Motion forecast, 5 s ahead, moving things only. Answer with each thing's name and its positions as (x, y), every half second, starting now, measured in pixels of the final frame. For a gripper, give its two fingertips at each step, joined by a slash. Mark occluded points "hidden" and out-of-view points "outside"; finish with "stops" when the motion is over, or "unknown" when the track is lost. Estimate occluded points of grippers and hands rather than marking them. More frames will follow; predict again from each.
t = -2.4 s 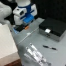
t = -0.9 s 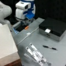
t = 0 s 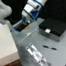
white spiral notebook: (3, 41) (3, 41) (3, 41) (3, 41) (3, 41) (3, 41) (4, 41) (6, 40) (8, 39) (15, 36) (22, 33)
gripper: (23, 24)/(27, 25) (21, 23)/(23, 25) (16, 25)/(18, 28) (10, 29)/(13, 31) (5, 31)/(8, 33) (3, 32)/(6, 34) (5, 31)/(6, 33) (7, 32)/(7, 33) (11, 30)/(11, 30) (19, 25)/(19, 25) (26, 22)/(25, 22)

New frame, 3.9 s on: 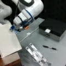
white spiral notebook: (7, 40) (14, 37) (21, 34) (28, 31) (31, 35) (35, 43) (36, 47) (35, 49) (33, 49) (34, 52) (36, 55)
gripper: (10, 30)/(10, 31) (17, 26)/(17, 26) (25, 22)/(24, 22) (29, 22)/(28, 23) (32, 27)/(31, 27) (35, 34)/(34, 34) (36, 39)/(36, 39) (35, 40)/(35, 41) (34, 41)/(34, 41) (33, 41)/(33, 41) (34, 41)/(33, 41)

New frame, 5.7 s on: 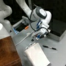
gripper: (36, 40)/(33, 41) (35, 36)/(33, 37) (31, 31)/(31, 31) (28, 28)/(31, 27) (27, 26)/(31, 25) (23, 25)/(28, 24) (20, 24)/(26, 22) (20, 26)/(26, 23) (21, 27)/(26, 24) (23, 27)/(24, 26) (25, 28)/(25, 28)

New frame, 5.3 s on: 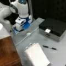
gripper: (25, 29)/(25, 29) (26, 31)/(26, 31) (27, 32)/(27, 32) (27, 33)/(27, 33) (27, 33)/(27, 33) (28, 34)/(28, 34) (28, 34)/(28, 34) (28, 36)/(28, 36) (28, 36)/(28, 36) (27, 34)/(27, 34) (27, 32)/(27, 32)

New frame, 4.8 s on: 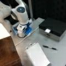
gripper: (27, 33)/(27, 33) (27, 31)/(27, 31) (28, 29)/(28, 29) (28, 29)/(31, 26) (28, 28)/(33, 23) (32, 27)/(36, 20) (40, 30)/(44, 22) (45, 31)/(50, 23) (45, 32)/(50, 24) (44, 33)/(48, 25) (44, 32)/(49, 25)

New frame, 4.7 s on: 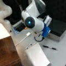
black box lid with white tab: (54, 26) (54, 26) (54, 26) (54, 26) (54, 26) (54, 26) (54, 26) (54, 26) (54, 26) (54, 26) (55, 25)
gripper: (44, 33)/(48, 25) (45, 32)/(49, 25) (45, 32)/(49, 25) (45, 33)/(49, 25) (45, 33)/(48, 25) (46, 33)/(49, 25) (46, 33)/(49, 26) (46, 33)/(49, 26) (48, 31)/(49, 29) (49, 30)/(49, 30) (49, 29)/(50, 28)

